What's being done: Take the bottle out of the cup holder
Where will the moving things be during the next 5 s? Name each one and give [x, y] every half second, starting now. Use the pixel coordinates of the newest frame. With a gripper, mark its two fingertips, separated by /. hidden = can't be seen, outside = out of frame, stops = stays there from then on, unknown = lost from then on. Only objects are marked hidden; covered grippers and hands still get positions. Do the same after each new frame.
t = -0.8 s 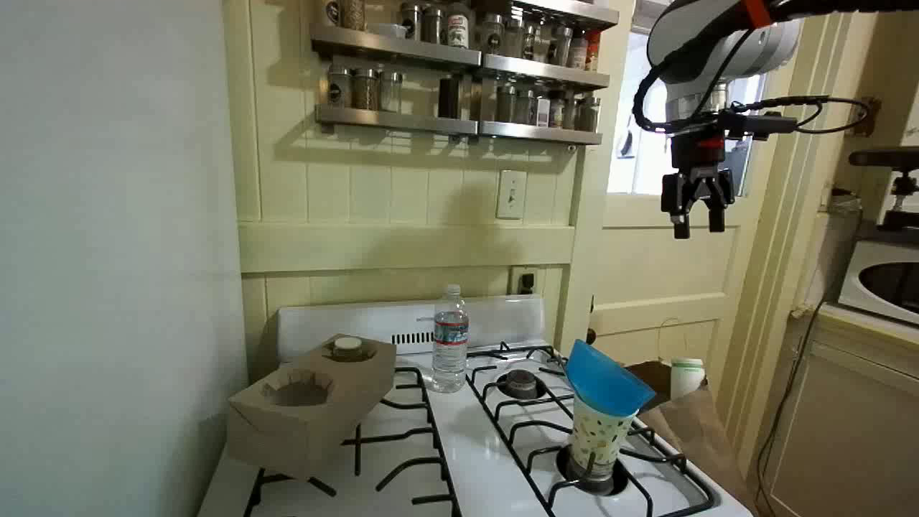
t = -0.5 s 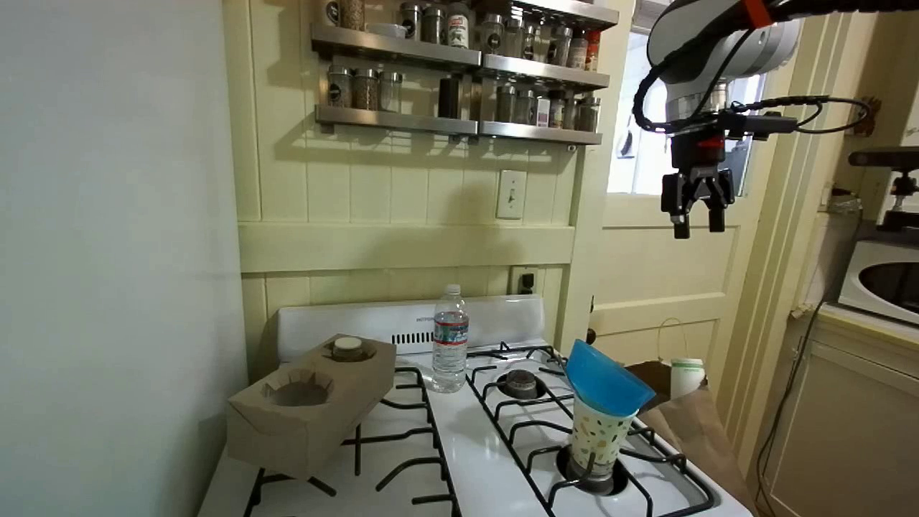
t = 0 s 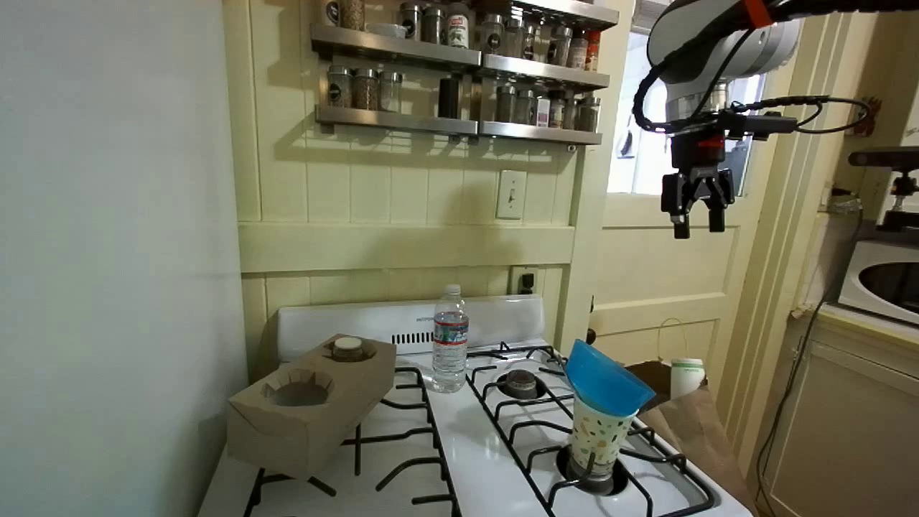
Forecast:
gripper: [717, 232]/[685, 239] [650, 239]/[629, 249] [553, 249]/[544, 264] [543, 242]/[538, 258] [443, 241]/[441, 266] [356, 273]/[357, 303] [328, 287]/[337, 316] [355, 318]/[368, 343] [348, 330]/[362, 355] [349, 339]/[359, 361] [339, 339]/[347, 358]

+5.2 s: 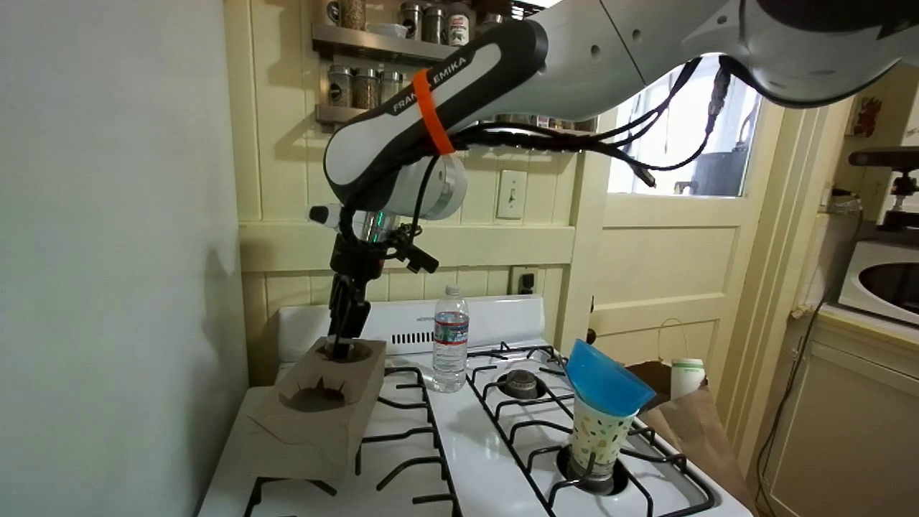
glass spice bottle with silver lid: [339, 363] [327, 343] [332, 306] [376, 276] [421, 296] [458, 315] [465, 343] [474, 384] [492, 417] [493, 426] [484, 434]
gripper: [334, 342]/[339, 355] [324, 336]/[329, 350] [319, 275]/[325, 289] [375, 247]/[376, 261] [418, 268]/[413, 284] [466, 290]/[455, 309] [466, 301]/[455, 320] [476, 358]/[463, 377] [493, 384]/[482, 406] [490, 389]/[482, 413] [480, 401]/[473, 425]

